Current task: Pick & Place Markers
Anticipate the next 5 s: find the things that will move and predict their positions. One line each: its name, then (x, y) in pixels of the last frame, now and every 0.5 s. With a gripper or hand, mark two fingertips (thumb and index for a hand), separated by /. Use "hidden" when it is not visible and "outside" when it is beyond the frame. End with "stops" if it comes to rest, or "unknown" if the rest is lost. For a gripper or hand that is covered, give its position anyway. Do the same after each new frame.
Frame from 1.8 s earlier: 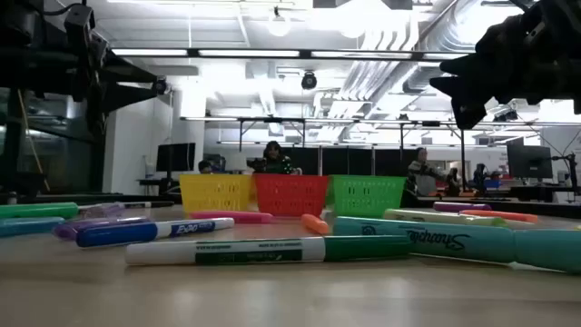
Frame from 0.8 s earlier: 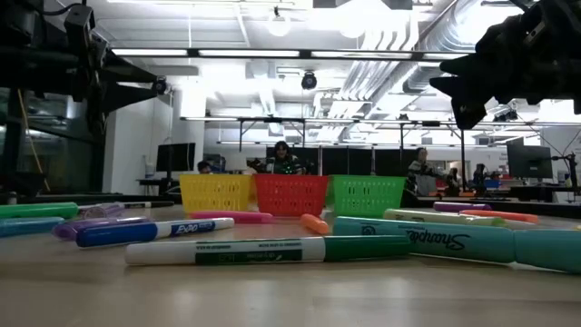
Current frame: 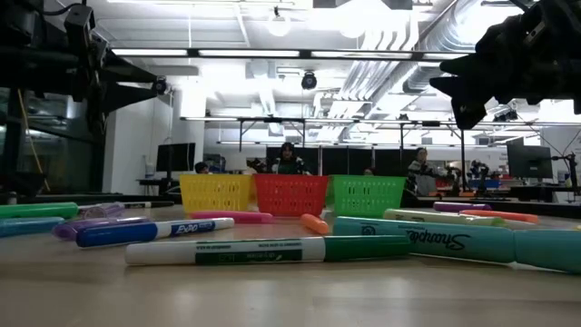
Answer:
robot's right gripper: (438, 69)/(430, 80) (438, 69)/(430, 80) (438, 68)/(430, 80) (438, 69)/(430, 80) (436, 70)/(428, 82) (418, 91)/(420, 101) (423, 95)/(430, 99) (418, 114)/(427, 117) (428, 146)/(444, 149) (435, 171)/(453, 173) (441, 190)/(459, 191)

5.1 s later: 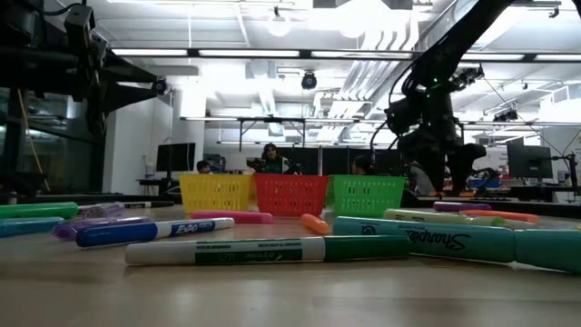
purple highlighter: (462, 207) (462, 207) (462, 207) (462, 207) (462, 207) (457, 199) (436, 170) (404, 156) (386, 154) (371, 167) (367, 180)
robot's right gripper: (443, 193)/(460, 194) (444, 211)/(460, 211) (444, 214)/(459, 213) (448, 214)/(457, 214) (451, 214)/(456, 214) (443, 201)/(448, 202) (420, 171)/(425, 174) (389, 158)/(395, 162) (371, 154)/(376, 159) (357, 166)/(363, 170) (357, 176)/(363, 180)

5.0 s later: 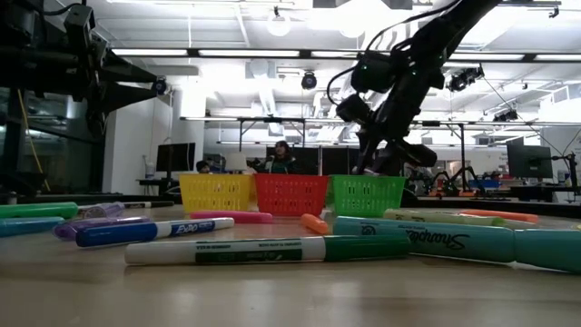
purple highlighter: (367, 180) (365, 191) (365, 204) stops
robot's right gripper: (357, 176)/(363, 180) (356, 179)/(363, 183) (354, 177)/(364, 183) (353, 160)/(362, 168) (358, 143)/(365, 152) (389, 143)/(395, 153) (412, 153)/(422, 162) (404, 157)/(417, 163) (403, 182)/(431, 187) (401, 208)/(427, 211) (406, 235)/(431, 235)

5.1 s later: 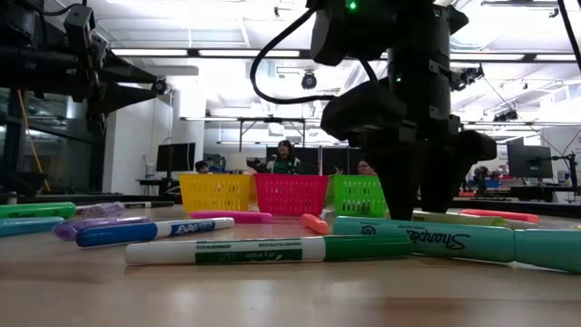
yellow highlighter: (444, 219) (446, 219) (448, 219) (422, 159) (389, 126) (363, 149) (360, 170) (362, 185) (363, 195) (364, 202) (364, 202)
robot's right gripper: (409, 243)/(434, 241) (431, 249)/(441, 247) (432, 243)/(440, 242) (400, 159)/(407, 161) (369, 121)/(375, 123) (351, 152)/(356, 155) (347, 172)/(353, 175) (350, 186)/(356, 188) (351, 188)/(357, 191) (349, 186)/(359, 192) (345, 170)/(355, 176)

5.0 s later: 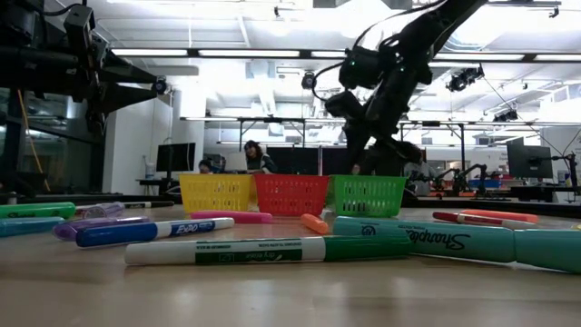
human hand: outside outside outside outside outside outside outside outside (390, 9)/(363, 0) (389, 15)/(350, 0) outside
robot's right gripper: (345, 170)/(355, 176) (346, 154)/(354, 161) (346, 146)/(351, 151) (356, 147)/(360, 149) (355, 165)/(358, 167) (360, 183)/(361, 184) (357, 190)/(358, 191) (356, 200)/(357, 200) (355, 210)/(357, 210) stops

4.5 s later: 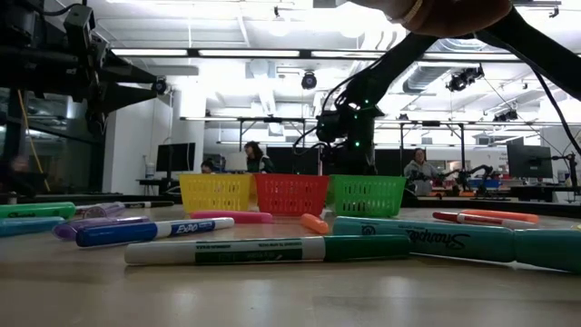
white marker with red cap: hidden hidden hidden hidden (340, 168) (329, 158) (307, 170) (295, 175) (292, 193) (291, 204) (291, 204)
robot's right gripper: (355, 211)/(357, 211) (357, 212)/(358, 212) (356, 203)/(357, 203) (351, 183)/(351, 183) (335, 166)/(336, 167) (319, 152)/(320, 153) (293, 166)/(294, 167) (295, 174)/(296, 175) (292, 173)/(295, 175) (290, 171)/(295, 175) (306, 148)/(311, 152)

